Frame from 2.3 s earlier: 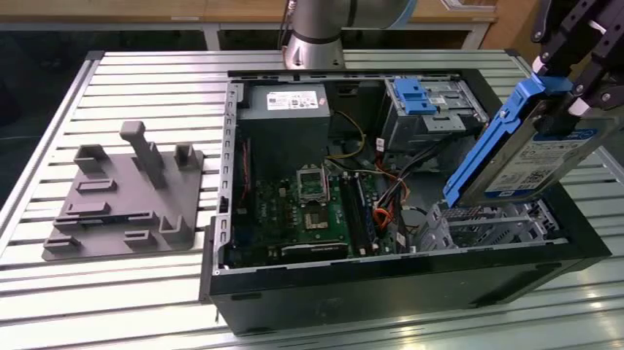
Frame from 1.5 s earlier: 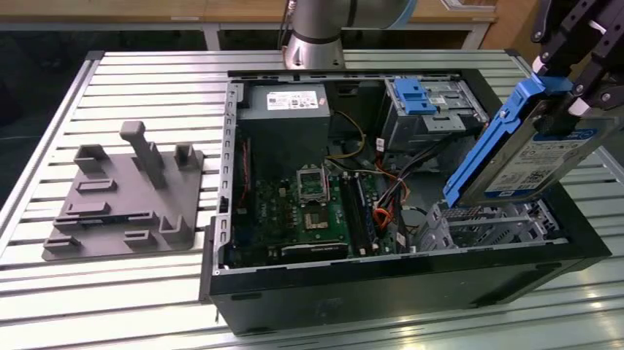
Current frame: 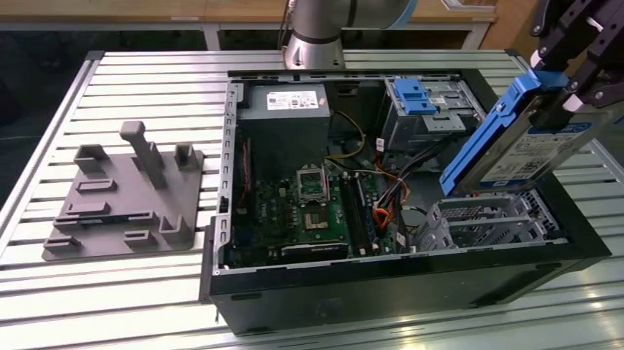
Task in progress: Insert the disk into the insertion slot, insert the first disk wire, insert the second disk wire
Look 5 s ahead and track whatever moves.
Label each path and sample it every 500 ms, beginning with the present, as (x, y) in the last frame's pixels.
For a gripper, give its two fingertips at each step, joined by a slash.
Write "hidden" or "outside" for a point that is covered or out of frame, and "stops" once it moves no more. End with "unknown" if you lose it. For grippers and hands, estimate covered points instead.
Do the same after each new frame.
gripper: (526, 97)/(542, 120) (525, 96)/(541, 119) (526, 96)/(542, 119) (527, 97)/(543, 119) (527, 97)/(543, 119) (530, 97)/(546, 119) (535, 98)/(552, 120) (538, 100)/(554, 122) (538, 102)/(554, 125) (536, 106)/(552, 128) (536, 109)/(551, 131)

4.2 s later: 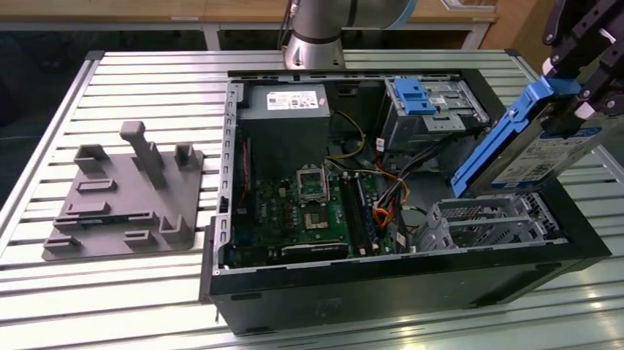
hard disk in blue caddy: (541, 140) (540, 142) (539, 144) (539, 146) (539, 148) (539, 149) (538, 150) (537, 152) (536, 153) stops
gripper: (537, 104)/(553, 126) (536, 107)/(552, 129) (535, 110)/(551, 132) (535, 112)/(550, 135) (534, 113)/(550, 136) (534, 115)/(549, 137) (533, 116)/(548, 138) (532, 118)/(547, 140) (530, 120)/(545, 142) stops

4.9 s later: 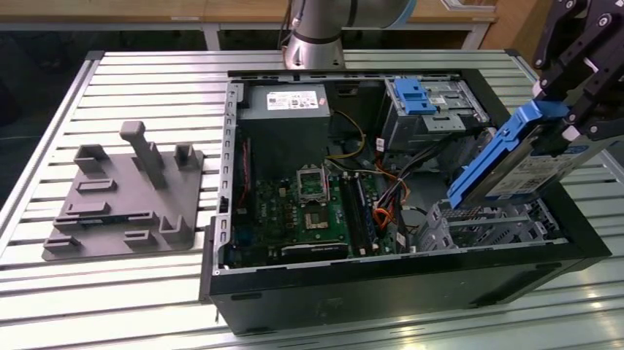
hard disk in blue caddy: (533, 156) (532, 157) (530, 159) (529, 160) (527, 162) (525, 164) (524, 165) (522, 167) (520, 170) (518, 172) (515, 175)
gripper: (528, 123)/(543, 145) (526, 125)/(541, 148) (525, 128)/(539, 150) (523, 130)/(537, 152) (522, 131)/(536, 154) (521, 134)/(534, 156) (519, 136)/(532, 158) (517, 138)/(531, 160) (515, 140)/(529, 162) (513, 142)/(526, 164) (511, 145)/(524, 167)

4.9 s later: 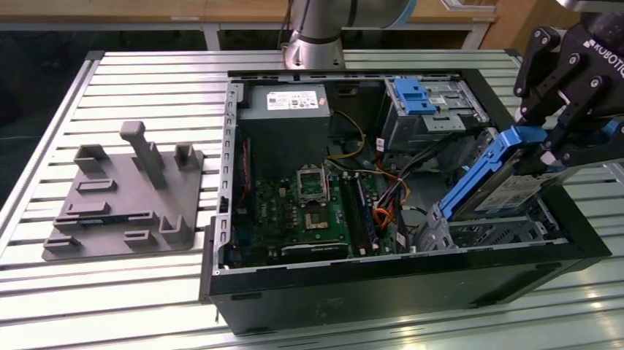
hard disk in blue caddy: (516, 174) (514, 177) (512, 179) (510, 182) (508, 184) (470, 227) (463, 236) stops
gripper: (512, 145)/(525, 167) (510, 147)/(523, 169) (508, 150)/(520, 172) (505, 153)/(518, 175) (502, 153)/(517, 178) (501, 150)/(520, 182) (501, 150)/(520, 182) (501, 150)/(520, 182) (501, 150)/(520, 182) (501, 149)/(520, 182) (506, 150)/(526, 182)

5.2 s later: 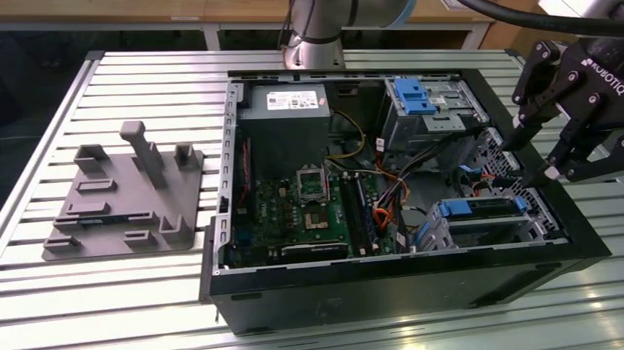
gripper: (509, 150)/(529, 181) (517, 148)/(536, 179) (516, 140)/(535, 170) (516, 135)/(535, 164) (522, 145)/(543, 173) (522, 147)/(541, 175) (521, 147)/(540, 174) (522, 147)/(540, 173) (529, 149)/(548, 174) (526, 150)/(543, 175) (521, 151)/(538, 176)

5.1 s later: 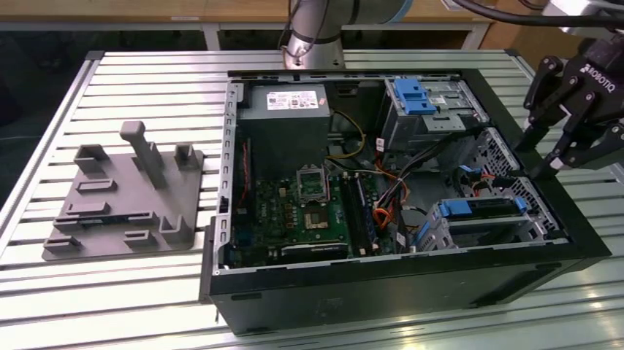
gripper: (520, 152)/(537, 177) (515, 155)/(530, 180) (510, 157)/(525, 181) (508, 161)/(519, 180) (506, 166)/(514, 181) (503, 169)/(511, 184) (501, 172)/(509, 186) stops

